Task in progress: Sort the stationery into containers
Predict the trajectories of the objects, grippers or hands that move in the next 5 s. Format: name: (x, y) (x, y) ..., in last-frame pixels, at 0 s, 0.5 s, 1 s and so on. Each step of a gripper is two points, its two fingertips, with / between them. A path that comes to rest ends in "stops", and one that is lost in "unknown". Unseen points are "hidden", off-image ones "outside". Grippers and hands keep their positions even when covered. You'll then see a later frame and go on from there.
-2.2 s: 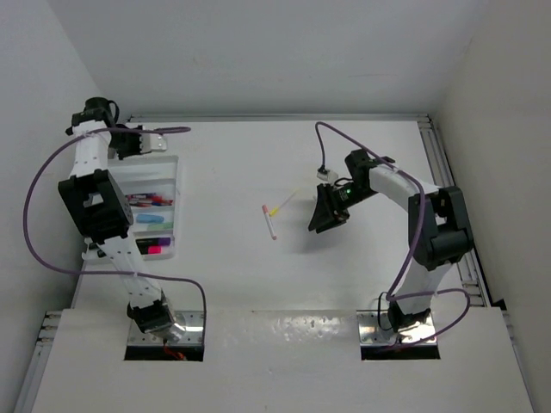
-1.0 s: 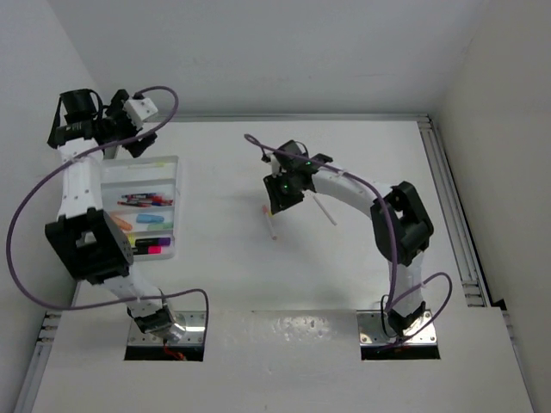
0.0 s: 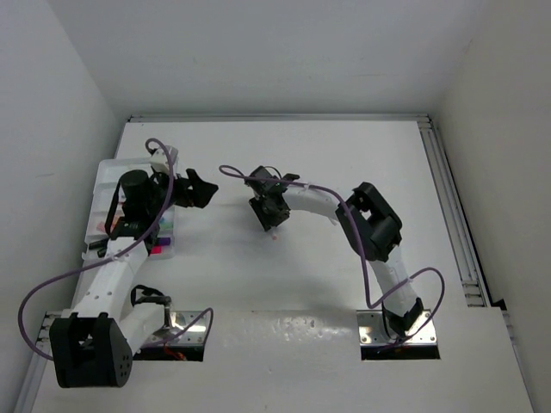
pink-capped white marker: (269, 222) (269, 225) (264, 231) (244, 224) (230, 200) (172, 123) (153, 146) hidden hidden (159, 168) (159, 168)
robot's left gripper: (194, 180)/(217, 185) (213, 204)/(231, 205) (231, 218)/(242, 216) (242, 214)/(250, 210) (236, 188)/(238, 187) (179, 112)/(182, 115) (160, 150)/(160, 153) (160, 163)/(160, 166) (158, 165)/(158, 169) (160, 152)/(163, 162) (169, 136)/(178, 145)
robot's right gripper: (267, 228)/(275, 224) (272, 228)/(273, 228) (261, 227)/(262, 227) (245, 227)/(245, 226) (249, 209)/(259, 205) (298, 193)/(308, 193) (315, 193)/(325, 195) (318, 196)/(328, 198) (318, 198)/(328, 200) (323, 202)/(334, 203) (333, 209)/(343, 205)

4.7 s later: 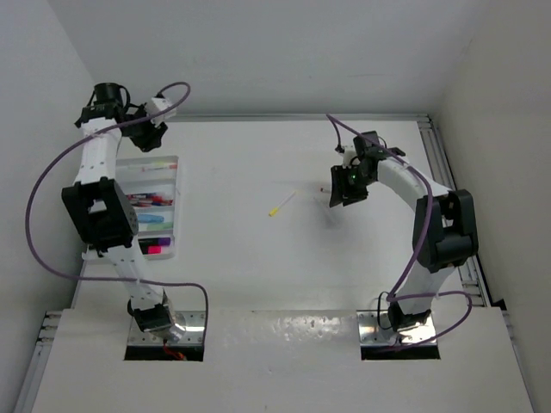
all-white marker: (325, 210) (325, 210) (325, 210) (324, 206) (304, 197) (283, 189) (264, 177) (248, 157) (214, 143) (140, 160) (140, 167)
robot's left gripper: (155, 135)/(162, 145) (182, 157)/(190, 164) (186, 153)/(195, 159) (188, 153)/(197, 159) (204, 171)/(211, 174) (244, 190)/(249, 189) (258, 171)/(263, 170) (268, 174)/(269, 174) (209, 114)/(211, 115) (150, 160)/(151, 163) (151, 159)/(153, 165)
robot's right gripper: (331, 205)/(342, 204) (329, 209)/(338, 205) (326, 211)/(335, 207) (328, 211)/(332, 209) (312, 202)/(313, 202) (280, 180)/(280, 180) (267, 187)/(268, 187) (265, 188)/(266, 188) (282, 178)/(288, 179) (296, 189)/(303, 189) (296, 186)/(306, 189)

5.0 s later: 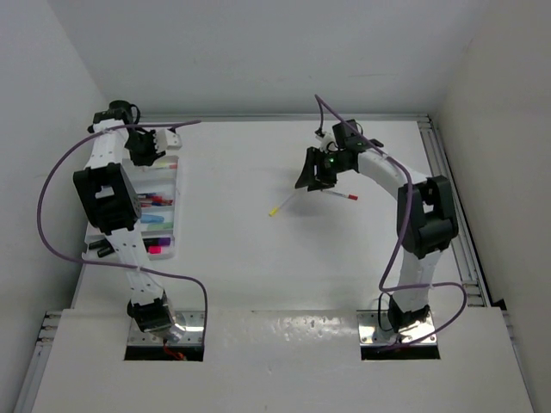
bright yellow-capped white marker: (282, 204) (282, 204) (282, 204) (286, 205) (290, 214) (288, 233) (279, 237) (269, 240) (243, 208) (164, 146) (155, 163)
robot's left gripper: (151, 160)/(152, 165) (154, 147)/(161, 159) (153, 127)/(166, 139) (160, 130)/(172, 141) (168, 140)/(178, 153) (235, 231)/(229, 249) (257, 223)/(251, 241) (261, 236)/(255, 249) (242, 210)/(241, 214) (162, 147)/(163, 150) (150, 162)/(151, 166)
robot's right gripper: (296, 187)/(307, 189) (284, 191)/(297, 190) (278, 199)/(298, 201) (281, 204)/(295, 206) (293, 216)/(294, 216) (290, 235)/(291, 235) (269, 250)/(270, 250) (263, 246)/(263, 246) (269, 216)/(273, 217) (319, 181)/(323, 181) (335, 189)/(340, 187)

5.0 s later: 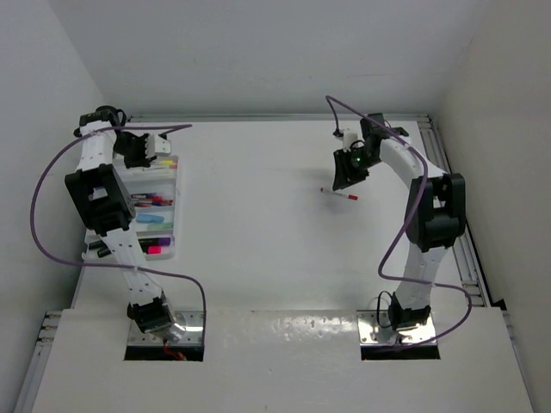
red-capped white marker: (339, 194) (339, 194) (339, 194) (336, 198) (310, 215) (283, 230) (272, 233) (243, 214) (173, 174) (142, 164) (144, 174)
robot's left gripper: (150, 162)/(151, 166) (149, 160)/(150, 169) (153, 163)/(154, 173) (162, 157)/(163, 168) (221, 197)/(219, 211) (258, 220)/(253, 236) (269, 221)/(264, 237) (257, 227)/(256, 231) (166, 146)/(167, 149) (140, 167)/(140, 170) (137, 146)/(145, 169)
robot's right gripper: (335, 189)/(341, 187) (345, 200)/(349, 195) (345, 197)/(349, 191) (345, 198)/(346, 197) (312, 224)/(313, 223) (287, 236)/(287, 236) (275, 237)/(275, 237) (268, 231)/(271, 231) (300, 199)/(304, 202) (302, 205)/(306, 208) (306, 205)/(311, 207)

